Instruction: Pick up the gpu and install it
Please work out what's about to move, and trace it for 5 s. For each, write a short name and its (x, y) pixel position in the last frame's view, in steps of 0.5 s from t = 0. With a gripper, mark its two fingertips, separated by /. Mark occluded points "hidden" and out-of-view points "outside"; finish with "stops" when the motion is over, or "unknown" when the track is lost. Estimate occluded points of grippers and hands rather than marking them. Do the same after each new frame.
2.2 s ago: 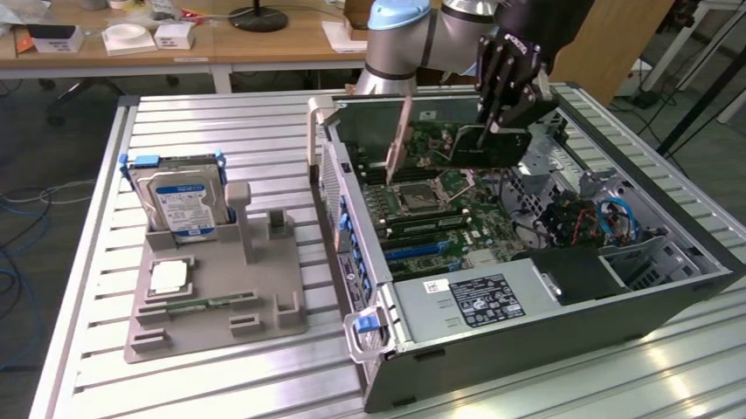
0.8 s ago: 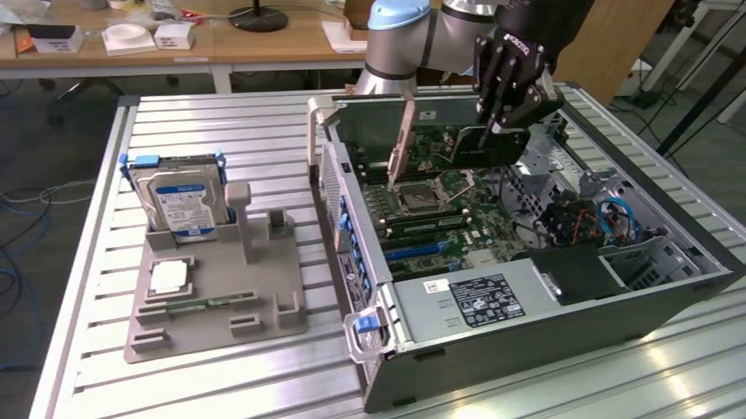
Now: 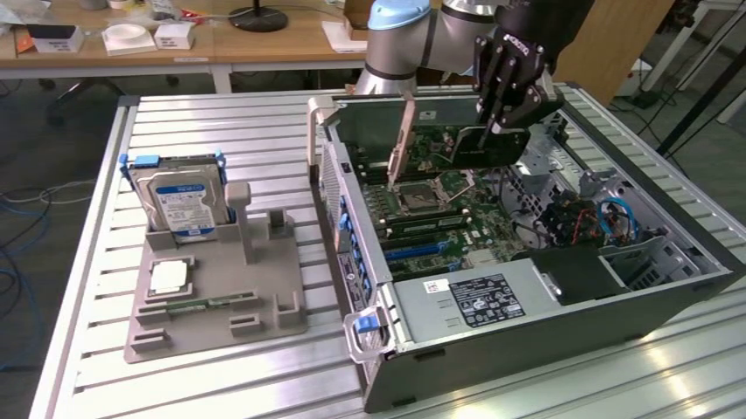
graphics card: (459, 143) (458, 146) (456, 149) (455, 151) (454, 154) (453, 157) (452, 159) (452, 159) (451, 164) stops
gripper: (479, 137)/(486, 146) (479, 139)/(485, 148) (478, 143)/(484, 152) (476, 146)/(482, 155) (475, 149)/(481, 158) (475, 151)/(481, 159) (475, 151)/(481, 160) (475, 151)/(481, 160) (473, 154)/(479, 163) (471, 158)/(476, 167) (469, 160)/(475, 169)

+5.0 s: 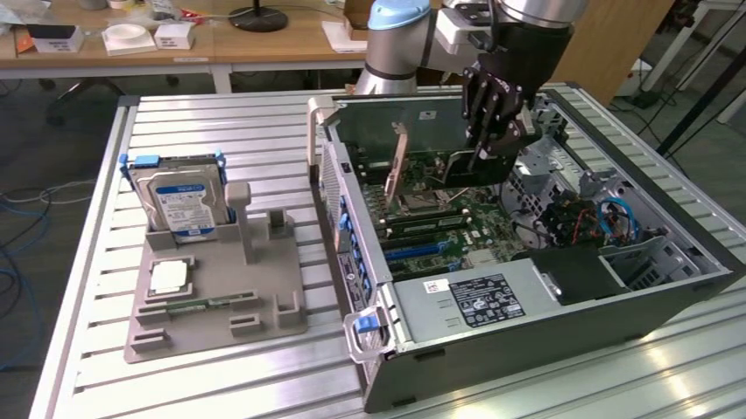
graphics card: (448, 168) (448, 168) (448, 168) (448, 169) (448, 169) (447, 171) (446, 175) (444, 179) (442, 183) (440, 187) (437, 193)
gripper: (469, 160)/(475, 169) (469, 160)/(475, 169) (469, 160)/(475, 169) (469, 160)/(475, 169) (469, 160)/(475, 169) (468, 163)/(474, 172) (467, 167)/(472, 176) (466, 170)/(471, 179) (464, 174)/(470, 182) (462, 178)/(467, 187) (458, 184)/(463, 193)

